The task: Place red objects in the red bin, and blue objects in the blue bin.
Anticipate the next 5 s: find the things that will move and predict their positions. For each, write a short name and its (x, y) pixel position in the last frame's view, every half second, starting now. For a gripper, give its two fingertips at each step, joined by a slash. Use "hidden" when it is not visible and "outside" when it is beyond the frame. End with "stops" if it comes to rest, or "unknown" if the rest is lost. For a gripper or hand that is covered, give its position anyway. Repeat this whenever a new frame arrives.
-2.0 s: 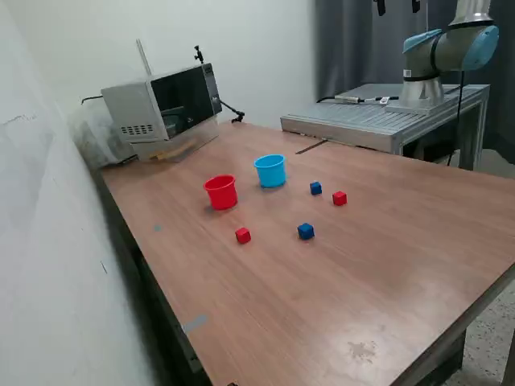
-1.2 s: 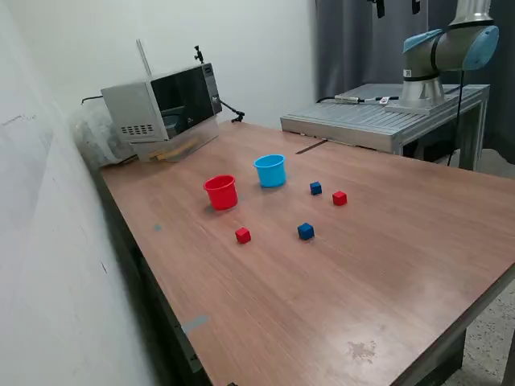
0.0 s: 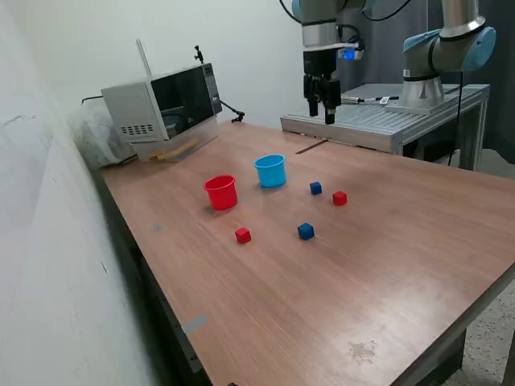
blue cube: (315, 188) (315, 188) (315, 188) (315, 188) (314, 187) (308, 182) (290, 160) (274, 142) hidden hidden hidden
gripper: (315, 116)/(330, 123) (303, 154)/(312, 165) (309, 163)/(320, 175) (311, 172)/(323, 185) (317, 183)/(323, 189) (314, 186)/(314, 186) (302, 154)/(302, 154) (275, 143)/(275, 143) (275, 144)/(275, 144) (278, 122)/(289, 129) (305, 84)/(331, 86)

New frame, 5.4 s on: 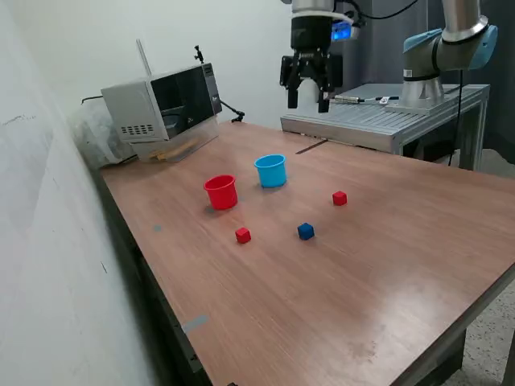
blue cube: (306, 232) (306, 232) (306, 232) (306, 232) (306, 232) (303, 216) (297, 176) (286, 146) (275, 137) (271, 141) hidden
gripper: (294, 110)/(322, 114) (289, 182)/(314, 194) (306, 211)/(333, 225) (303, 219)/(329, 234) (296, 219)/(320, 234) (308, 234)/(308, 234) (302, 203)/(302, 203) (283, 140)/(283, 140) (277, 139)/(277, 139) (271, 143)/(271, 143) (271, 146)/(271, 146)

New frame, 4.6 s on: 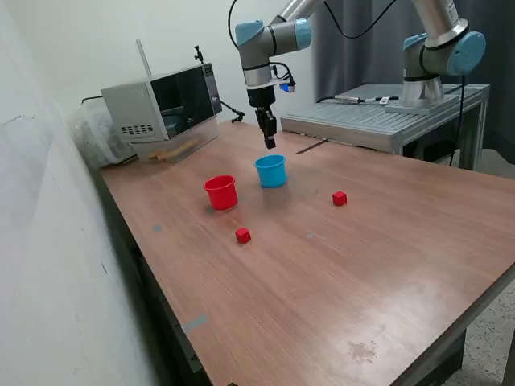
red cube: (340, 199) (340, 199) (340, 199) (340, 199) (340, 199) (340, 199) (339, 198) (334, 192) (306, 181) (262, 168) (219, 154)
gripper: (271, 145)/(271, 145) (271, 146)/(271, 146) (280, 112)/(294, 118) (323, 113)/(350, 117) (322, 161)/(347, 168) (323, 182)/(346, 191) (326, 187)/(349, 197) (339, 199)/(339, 199) (321, 160)/(321, 160) (260, 138)/(260, 138) (221, 157)/(221, 157)

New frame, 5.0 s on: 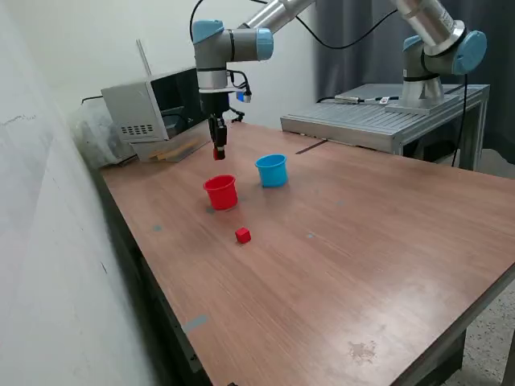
gripper: (221, 157)/(221, 157) (219, 173)/(219, 173) (216, 141)/(223, 148) (251, 75)/(270, 73) (265, 106)/(291, 106) (251, 191)/(274, 202) (246, 208)/(267, 221) (241, 214)/(260, 228) (237, 216)/(255, 232) (235, 222)/(253, 238) (241, 234)/(241, 234)

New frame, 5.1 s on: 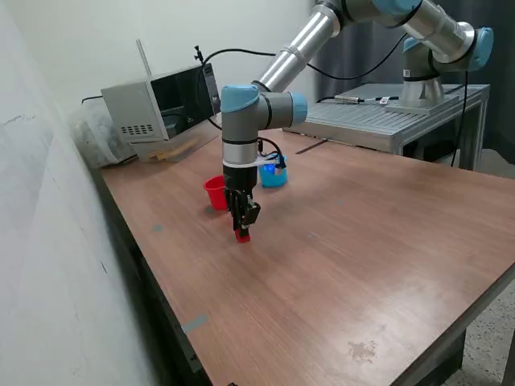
red cube: (242, 235) (239, 207) (228, 169) (214, 162) hidden hidden hidden hidden hidden hidden hidden
gripper: (241, 234)/(241, 234) (237, 204)/(237, 204) (223, 165)/(223, 165) (213, 160)/(213, 160) (215, 161)/(215, 161) (222, 138)/(233, 147) (283, 47)/(304, 47) outside (376, 4)/(407, 0) (385, 6)/(415, 4) (385, 7)/(415, 4)

